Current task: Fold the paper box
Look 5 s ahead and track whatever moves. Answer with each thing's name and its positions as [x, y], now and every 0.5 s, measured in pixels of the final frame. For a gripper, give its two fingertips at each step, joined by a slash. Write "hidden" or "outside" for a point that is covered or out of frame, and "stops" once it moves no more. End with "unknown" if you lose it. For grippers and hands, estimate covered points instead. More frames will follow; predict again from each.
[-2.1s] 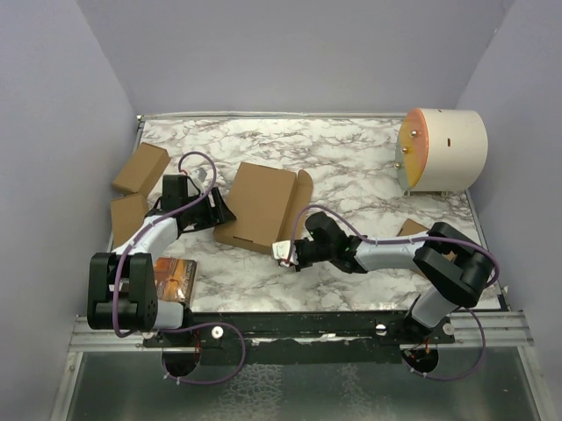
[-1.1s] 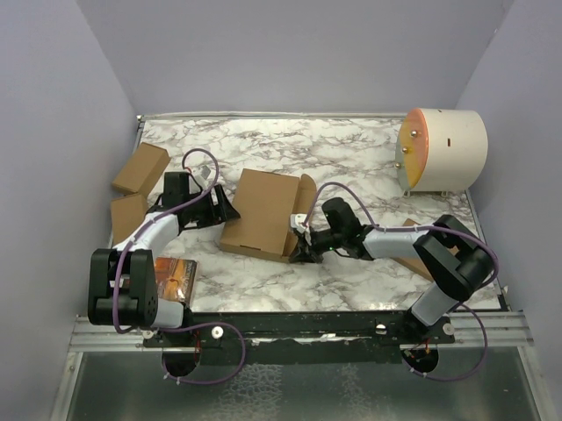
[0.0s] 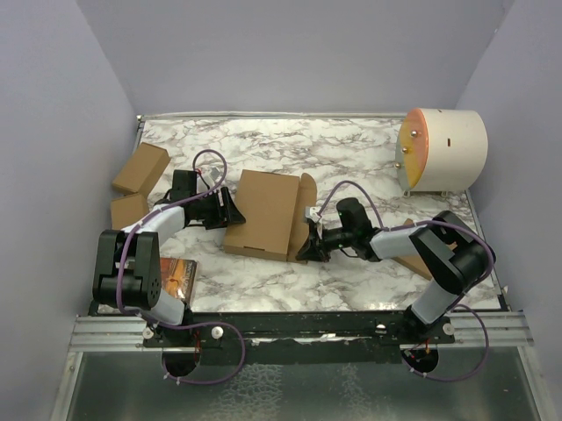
large brown cardboard box: [267, 216] [267, 216] [266, 217] [265, 216] [264, 213] [264, 211] [264, 211] [264, 211] [264, 211] [266, 211] [278, 213]
robot's left gripper: [230, 223]/[243, 219] [229, 223]/[242, 219] [229, 223]/[242, 219] [229, 223]/[242, 219] [229, 221]/[241, 217] [228, 218]/[240, 214] [225, 216]/[240, 212] [220, 204]/[225, 203] [222, 234]/[222, 234] [228, 249]/[228, 249] [229, 229]/[229, 229]
robot's right gripper: [296, 258]/[296, 256] [292, 262]/[292, 261] [291, 263]/[291, 261] [290, 262]/[290, 260] [288, 258]/[288, 256] [281, 256]/[281, 252] [292, 248]/[292, 233] [305, 202]/[307, 196] [293, 159]/[294, 157] [291, 166]/[292, 164] [304, 187]/[305, 184]

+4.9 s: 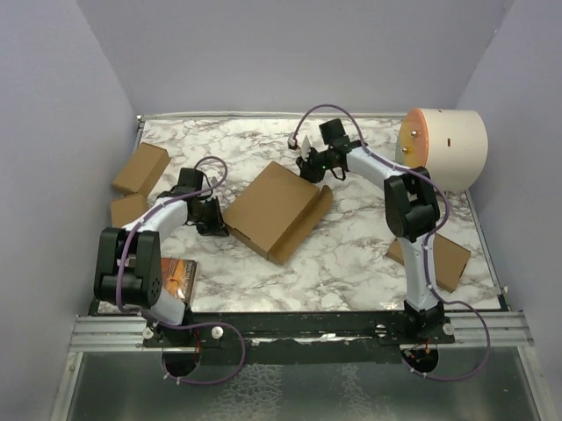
robot's left gripper: [229, 234]/[229, 234] [232, 208]/[234, 207] [250, 178]/[254, 177] [262, 158]/[270, 157] [232, 137]/[247, 137] [220, 165]/[236, 162] [246, 202]/[263, 219] [276, 230]/[289, 252] [289, 254]/[301, 279] [287, 257]/[295, 278] [291, 263]/[295, 275]
robot's right gripper: [298, 182]/[299, 179] [320, 204]/[320, 202] [321, 231]/[321, 228] [322, 242]/[322, 236] [327, 229]/[327, 222] [324, 217]/[323, 206] [318, 220]/[315, 200] [328, 220]/[326, 200] [329, 224]/[327, 204] stops

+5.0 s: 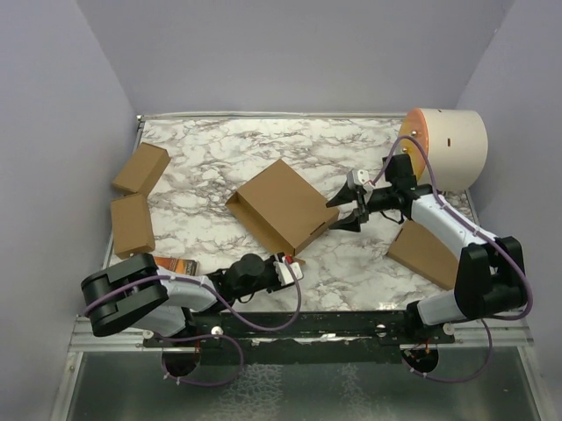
robot's left gripper: [292, 263]/[295, 274] [296, 262]/[298, 266] [296, 260]/[297, 261] [296, 259]/[296, 260] [294, 259]/[294, 259] [290, 258]/[290, 258] [287, 256]/[287, 257] stops
robot's right gripper: [329, 226]/[326, 205] [329, 226]/[326, 206] [323, 219]/[328, 200] [322, 206]/[332, 201] stops

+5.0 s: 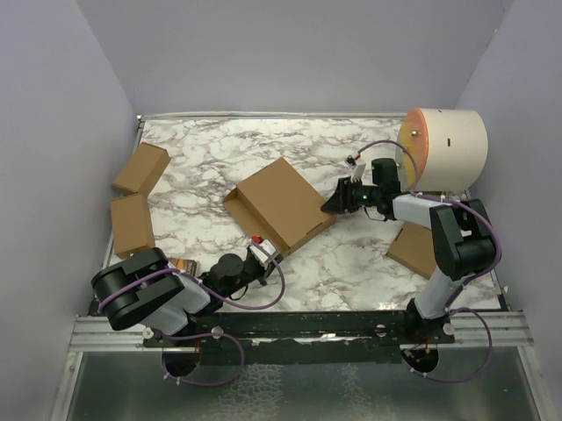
robot's left gripper: [283, 258]/[283, 258] [285, 257]/[285, 257] [284, 257]/[284, 257] [283, 257]/[284, 257] [285, 255]/[285, 255] [285, 251]/[286, 251] [282, 251]/[282, 251] [281, 251]/[281, 251] [287, 246]/[287, 247] [284, 237]/[295, 247] [236, 215]/[261, 211]

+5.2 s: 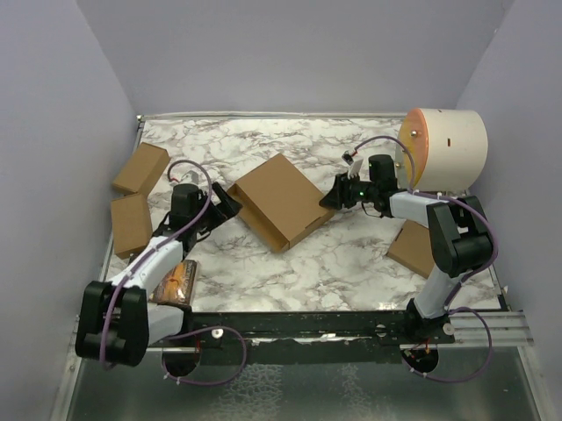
robot's left gripper: [219, 218]/[241, 205] [222, 210]/[237, 193] [225, 200]/[238, 182] [231, 191]/[237, 182] [237, 178]/[238, 177] [224, 200]/[238, 190] [256, 243]/[272, 229] [271, 243]/[285, 228] [279, 237]/[284, 231] [282, 234]/[286, 230] [234, 208]/[249, 197]

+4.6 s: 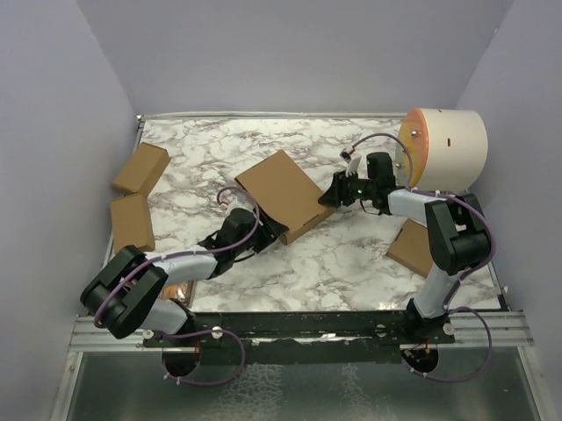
large brown cardboard box: [284, 197] [285, 197] [286, 195] [287, 195] [286, 196] [286, 198] [287, 200] [288, 200] [287, 197] [275, 191] [262, 184]
robot's left gripper: [275, 236]/[286, 227] [234, 202]/[247, 191] [248, 186]/[250, 184] [242, 193]/[249, 187] [231, 205]/[246, 195] [240, 217]/[251, 205] [253, 216]/[264, 204] [257, 211]/[268, 198] [262, 210]/[273, 197] [267, 205]/[273, 196] [250, 195]/[257, 186]
robot's right gripper: [320, 201]/[327, 198] [319, 201]/[327, 198] [319, 201]/[327, 198] [318, 202]/[328, 198] [310, 189]/[321, 185] [312, 193]/[316, 194] [317, 194]/[320, 195] [319, 194]/[321, 195] [321, 194]/[323, 196] [322, 194]/[325, 196] [323, 196]/[328, 198]

